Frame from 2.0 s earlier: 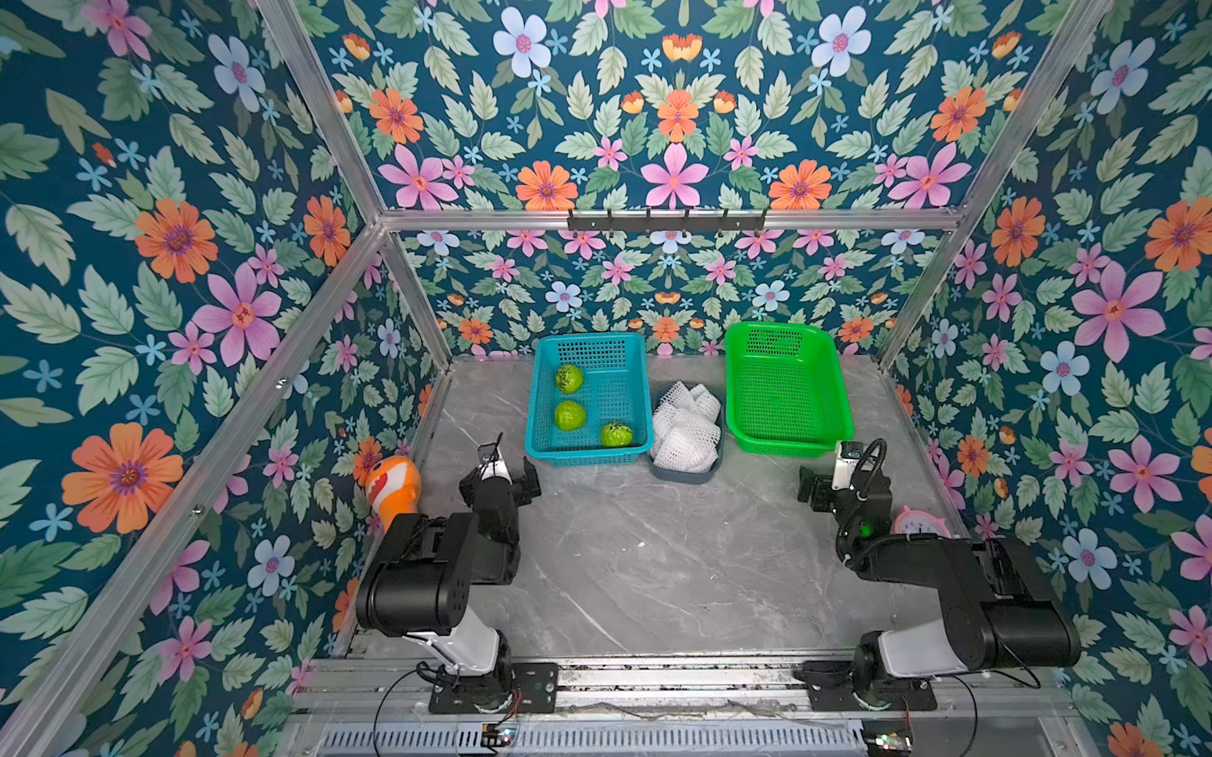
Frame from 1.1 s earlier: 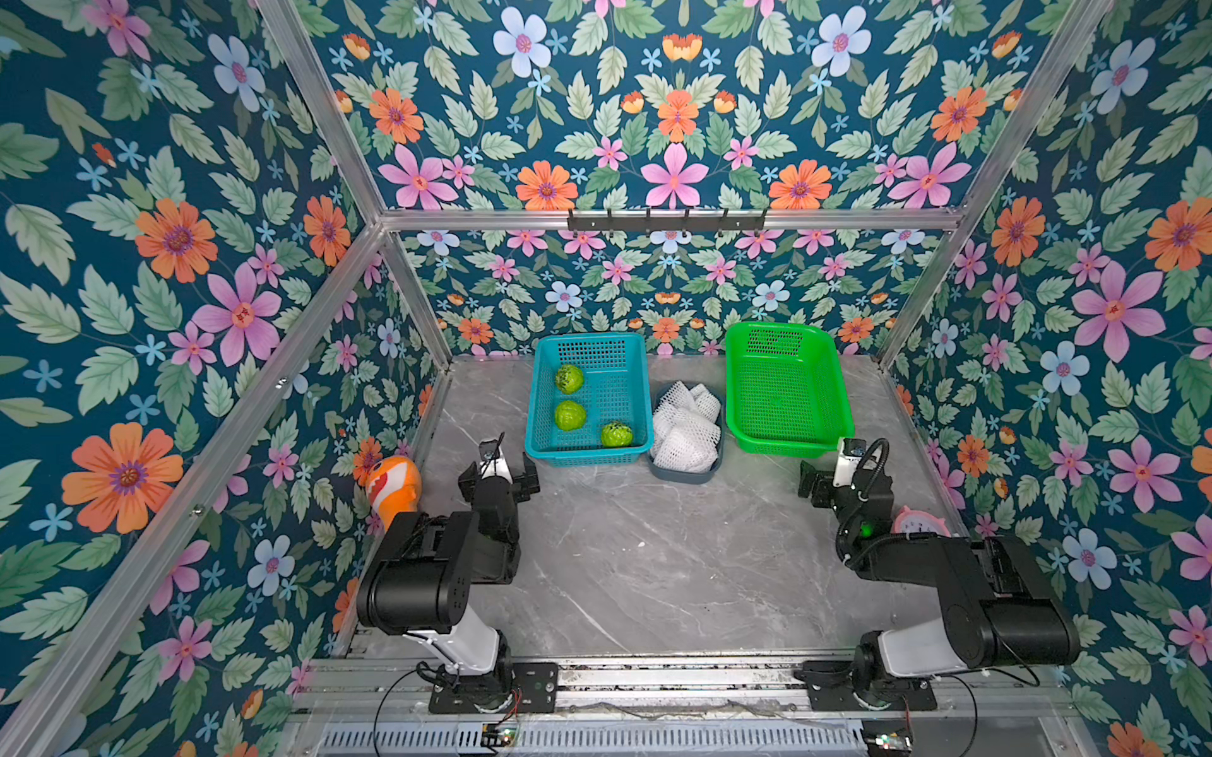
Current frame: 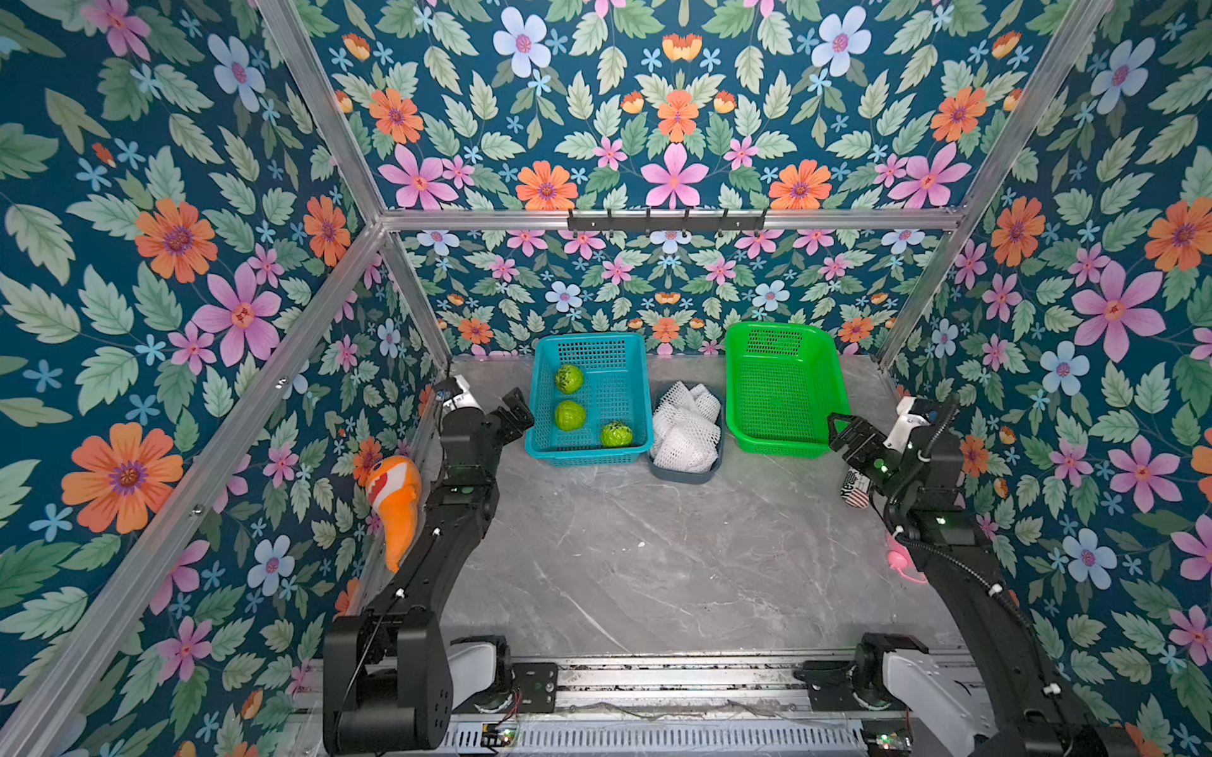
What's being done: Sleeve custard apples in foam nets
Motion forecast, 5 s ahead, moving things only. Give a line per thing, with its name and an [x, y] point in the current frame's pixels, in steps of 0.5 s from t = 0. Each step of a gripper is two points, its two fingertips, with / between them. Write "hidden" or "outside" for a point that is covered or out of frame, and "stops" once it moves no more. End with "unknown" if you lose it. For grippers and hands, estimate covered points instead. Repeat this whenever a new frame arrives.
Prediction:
green custard apple: [617, 435] [617, 435] [617, 435] [617, 435] hidden [608, 414] hidden hidden [670, 539] stops
left gripper: [496, 409]/[519, 390] [578, 365]/[593, 361] [627, 392]/[629, 411] [606, 433]/[638, 430] [602, 433]/[631, 431] [597, 416]/[623, 414] [646, 505]/[663, 496] [663, 549]/[687, 534] [657, 543]/[695, 539] [669, 522]/[703, 515] [625, 500]/[645, 491]
right gripper: [831, 443]/[831, 414] [795, 450]/[780, 426] [795, 473]/[780, 449] [793, 477]/[776, 450] [793, 479]/[776, 454] [792, 481]/[775, 456] [784, 488]/[765, 467] [778, 488]/[757, 467] [776, 488]/[756, 467] [778, 481]/[759, 460] [739, 458]/[723, 442]

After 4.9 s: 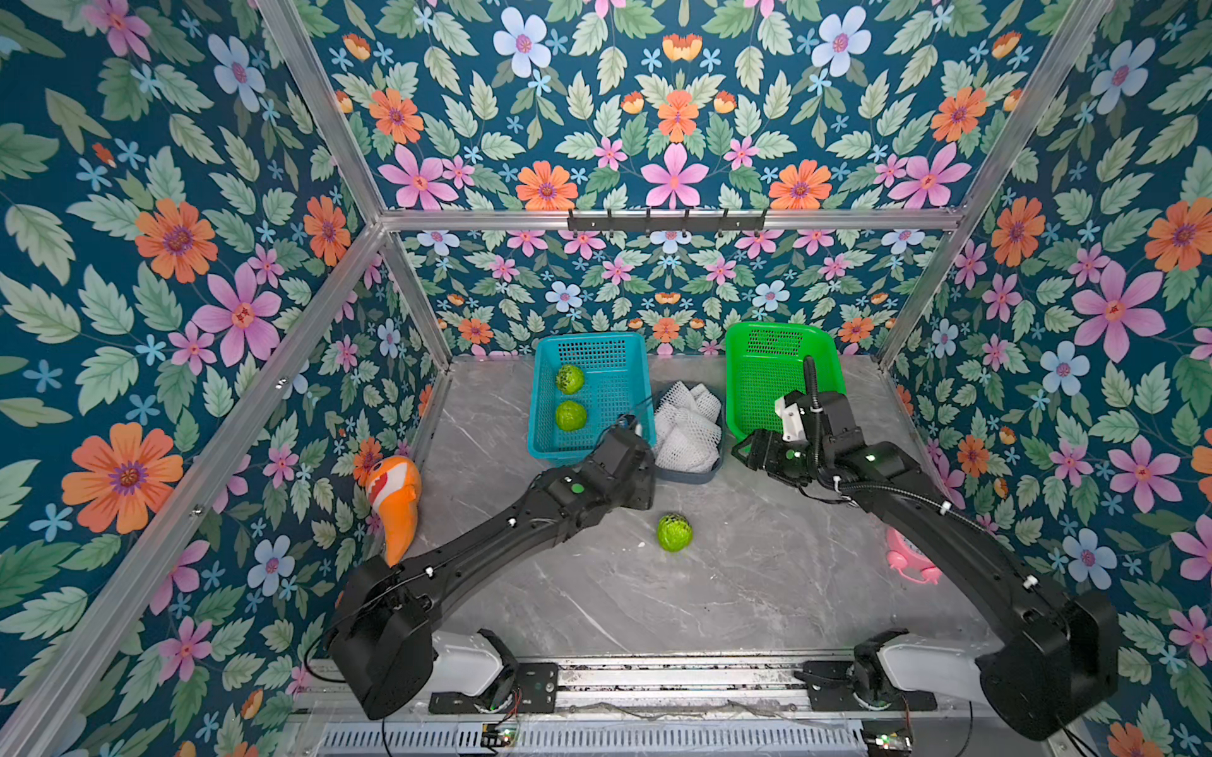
white foam net: [699, 405] [699, 405] [695, 411] [690, 415] [687, 420] [694, 429] [711, 408] [703, 405] [700, 408] stops
left gripper: [631, 500]/[651, 490] [602, 502]/[621, 494] [602, 505]/[621, 498] [610, 496]/[627, 484] [627, 465]/[638, 446] [639, 451]/[654, 425] [651, 431]/[666, 408] [653, 428]/[668, 407] [658, 430]/[672, 411] stops
right gripper: [750, 467]/[731, 450] [697, 420]/[689, 409] [693, 414]/[684, 407] [696, 421]/[689, 415] [704, 431]/[699, 425] [720, 439]/[717, 428] [741, 421]/[735, 410] [735, 417]/[731, 405] stops

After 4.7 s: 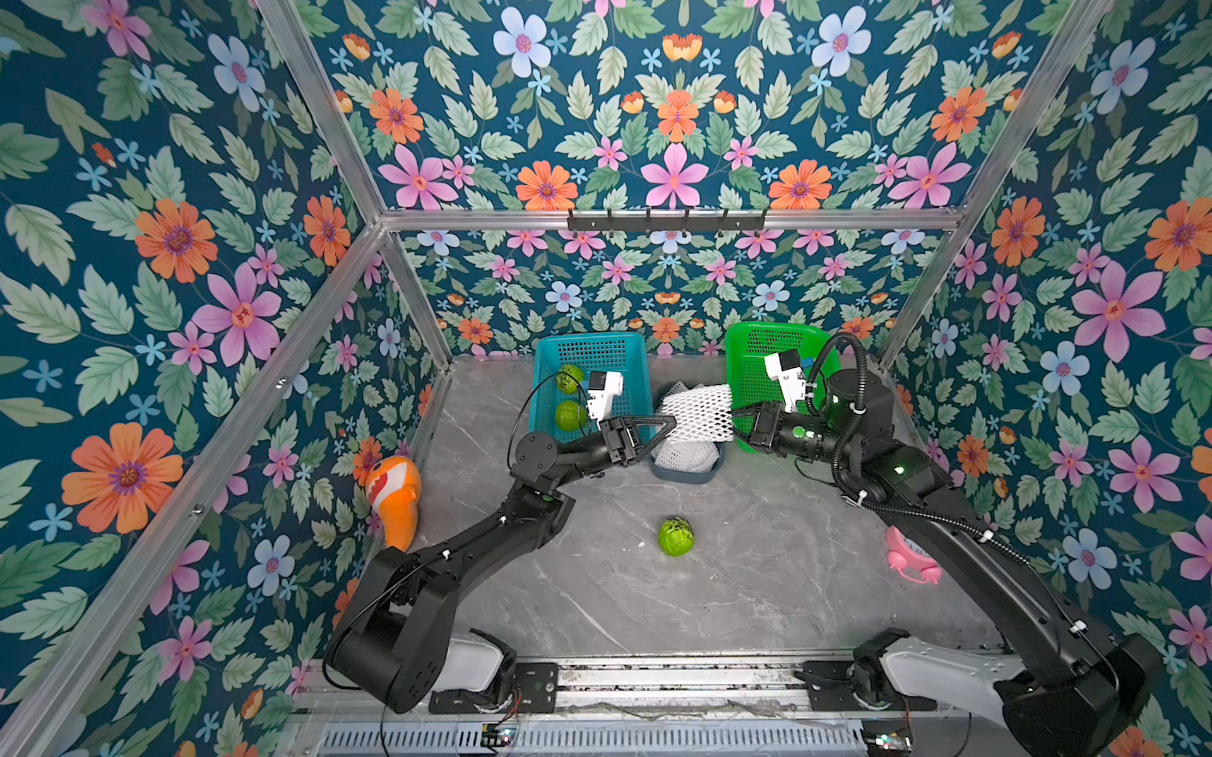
white foam net: [697, 413] [696, 414] [695, 414] [686, 378] [670, 354] [666, 353] [659, 356] [652, 360] [662, 369] [671, 394] [680, 421]
left gripper: [665, 433]/[676, 416] [668, 425]/[674, 414] [670, 416]/[672, 411] [660, 380]/[662, 374] [640, 360]/[642, 352] [638, 360]/[639, 353] [635, 367]/[636, 359] [635, 374]/[635, 366] [642, 389]/[642, 381] [651, 417]/[651, 410] [659, 446]/[659, 439]
right gripper: [733, 422]/[731, 411] [730, 422]/[727, 411] [727, 422]/[723, 411] [724, 418]/[716, 398] [687, 402]/[676, 385] [663, 406]/[652, 391] [661, 402]/[655, 386] [667, 395]/[665, 378] [679, 395]/[680, 379] [692, 411]/[691, 395] [704, 430]/[701, 413]

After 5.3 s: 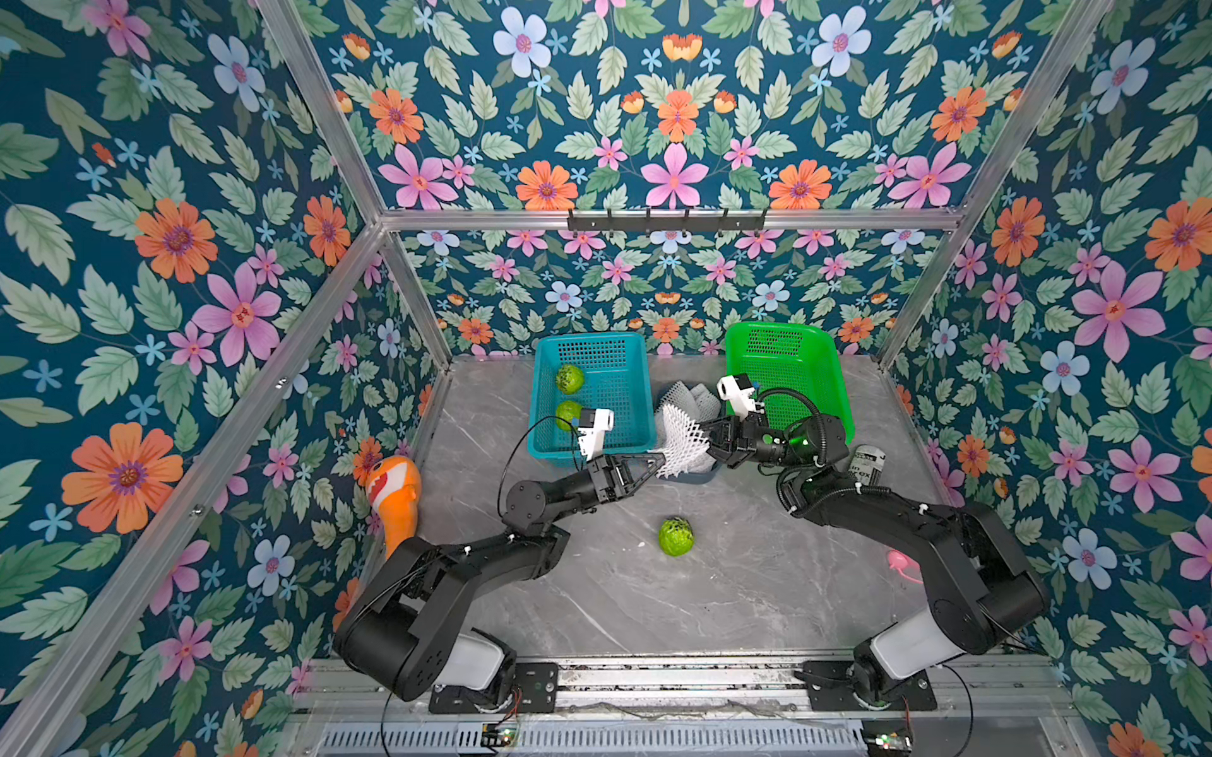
white foam net: [682, 441] [686, 471] [684, 490] [682, 503] [679, 510] [680, 516] [678, 525] stops
left gripper: [665, 460]/[665, 454] [669, 486]/[669, 481] [667, 508]/[667, 501] [667, 519]/[667, 513] [664, 525]/[664, 519] [663, 530]/[663, 524] [661, 539]/[661, 533] stops
right gripper: [708, 449]/[705, 431] [708, 471]/[703, 458] [705, 489]/[699, 475] [700, 500]/[696, 489] [694, 505]/[690, 497] [697, 511]/[693, 501] [699, 523]/[695, 516] stops

